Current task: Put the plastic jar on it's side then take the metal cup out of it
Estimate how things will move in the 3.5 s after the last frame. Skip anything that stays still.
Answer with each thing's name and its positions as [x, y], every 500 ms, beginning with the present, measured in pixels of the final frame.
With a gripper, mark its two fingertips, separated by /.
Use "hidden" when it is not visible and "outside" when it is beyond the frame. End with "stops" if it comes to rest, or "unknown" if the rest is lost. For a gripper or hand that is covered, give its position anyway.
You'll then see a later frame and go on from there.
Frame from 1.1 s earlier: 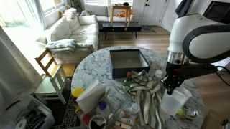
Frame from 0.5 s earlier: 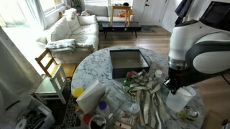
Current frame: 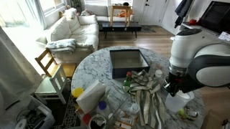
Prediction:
translucent plastic jar: [179, 100] [179, 101] [173, 101] [168, 98] stops
gripper: [173, 95]/[172, 95] [174, 96]/[173, 96] [166, 96]/[166, 97] [162, 94]/[160, 95] [170, 84]/[161, 87] [183, 71]/[175, 77] [185, 62]/[185, 70] [184, 54]/[184, 62]

